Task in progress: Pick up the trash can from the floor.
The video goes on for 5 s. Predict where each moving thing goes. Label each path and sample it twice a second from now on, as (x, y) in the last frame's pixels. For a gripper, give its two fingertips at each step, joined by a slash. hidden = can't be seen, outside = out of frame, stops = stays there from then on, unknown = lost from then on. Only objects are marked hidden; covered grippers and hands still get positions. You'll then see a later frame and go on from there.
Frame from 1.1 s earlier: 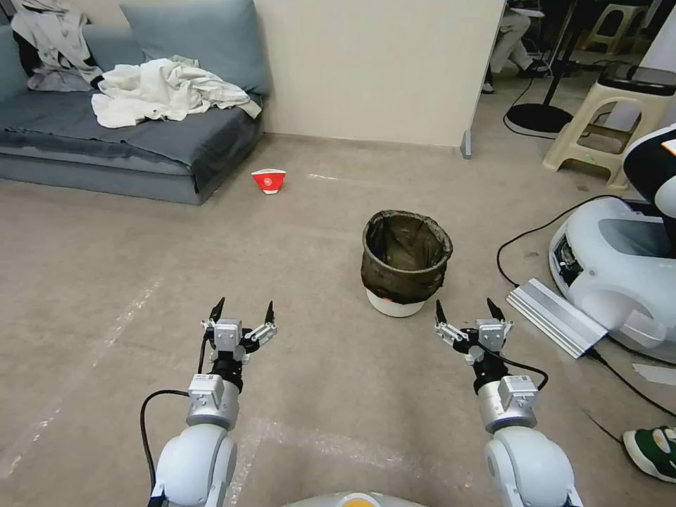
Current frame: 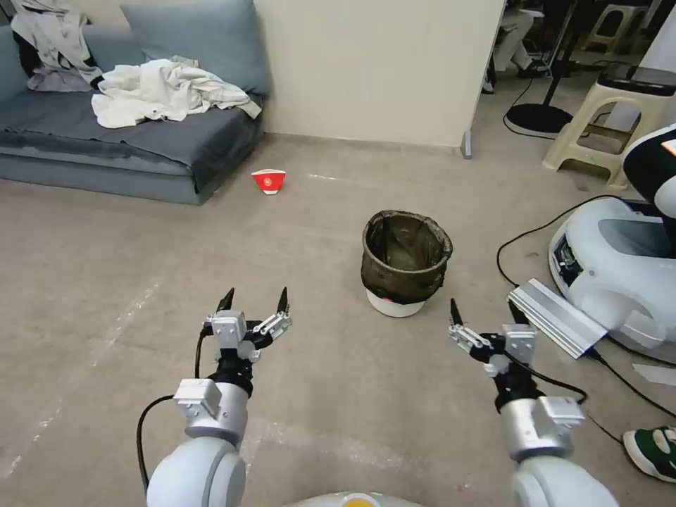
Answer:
trash can with black liner: (406, 262) (406, 262) (400, 262) (379, 261) (358, 259) (354, 267) (355, 287) (356, 308) (356, 319) (356, 324) (356, 327)
robot's left gripper: (235, 290)/(287, 288) (229, 296)/(281, 294) (229, 300)/(281, 297) (229, 301)/(281, 298) (225, 301)/(277, 297) (223, 300)/(276, 296) (222, 298)/(274, 294) (222, 295)/(275, 292) (229, 290)/(281, 289) (268, 284)/(311, 285) (274, 276)/(312, 278)
robot's right gripper: (510, 297)/(453, 296) (526, 292)/(466, 288) (527, 293)/(468, 289) (528, 293)/(468, 289) (528, 292)/(468, 288) (527, 291)/(467, 288) (527, 291)/(467, 287) (525, 293)/(466, 290) (523, 295)/(466, 293) (521, 303)/(467, 300) (516, 313)/(464, 309)

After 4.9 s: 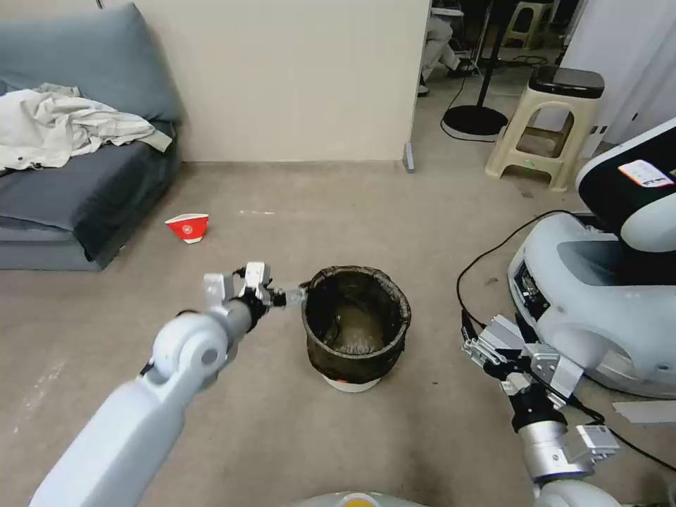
trash can with black liner: (356, 327) (356, 327) (356, 327) (356, 327) (356, 327) (356, 327) (353, 327) (352, 322) (350, 303) (347, 293) (345, 286)
robot's left gripper: (272, 281)/(311, 283) (286, 275)/(324, 278) (288, 288)/(324, 292) (280, 290)/(316, 295) (283, 297)/(318, 302) (293, 301)/(318, 305) (306, 301)/(310, 302) (308, 291)/(310, 291) (305, 272)/(307, 272) (300, 261)/(303, 261) (292, 251)/(294, 250)

